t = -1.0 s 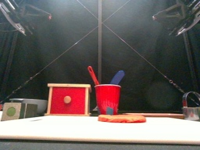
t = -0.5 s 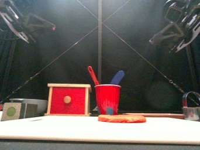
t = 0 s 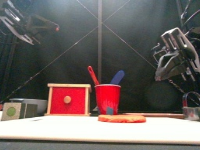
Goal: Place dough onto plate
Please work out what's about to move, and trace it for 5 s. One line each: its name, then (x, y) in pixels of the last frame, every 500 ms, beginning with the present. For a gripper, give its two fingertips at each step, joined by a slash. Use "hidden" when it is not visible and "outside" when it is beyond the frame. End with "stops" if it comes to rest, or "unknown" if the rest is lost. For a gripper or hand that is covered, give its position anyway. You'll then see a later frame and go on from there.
flat orange-red dough: (122, 119) (122, 119) (119, 118) (109, 118) (102, 119) (102, 107) (113, 101) (119, 109) (118, 122) stops
left gripper: (58, 28)/(57, 30) (55, 30)/(54, 32) (54, 30)/(53, 33) (54, 31)/(53, 34) (53, 32)/(52, 35) (53, 33)/(52, 36) (52, 34)/(52, 37) (52, 36)/(51, 38) (52, 37)/(51, 39) stops
right gripper: (157, 79)/(158, 80) (135, 91)/(153, 111) (120, 99)/(142, 116) (115, 110)/(130, 117) (114, 114)/(123, 117) (110, 95)/(116, 95) (118, 73)/(123, 74) (122, 71)/(132, 80) (117, 77)/(136, 100) (119, 103)/(140, 117) (111, 108)/(133, 117)

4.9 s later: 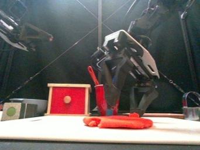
flat orange-red dough: (118, 122) (114, 122) (109, 123) (105, 124) (115, 116) (128, 106) (142, 100) (153, 105) (165, 110) (172, 113) (172, 113)
left gripper: (52, 38)/(51, 40) (52, 38)/(51, 40) (52, 38)/(51, 41) (52, 39)/(51, 41) (51, 39)/(50, 41) (51, 40)/(50, 42) (51, 41)/(50, 43) (51, 42)/(50, 45) (51, 43)/(50, 46) (51, 45)/(50, 48) (50, 48)/(49, 50)
right gripper: (112, 108)/(134, 117) (107, 109)/(130, 117) (111, 114)/(127, 118) (115, 118)/(123, 118) (121, 106)/(128, 104) (129, 90)/(133, 87) (135, 80)/(139, 80) (139, 81)/(145, 83) (143, 81)/(152, 86) (142, 70)/(149, 79) (133, 38)/(134, 55)

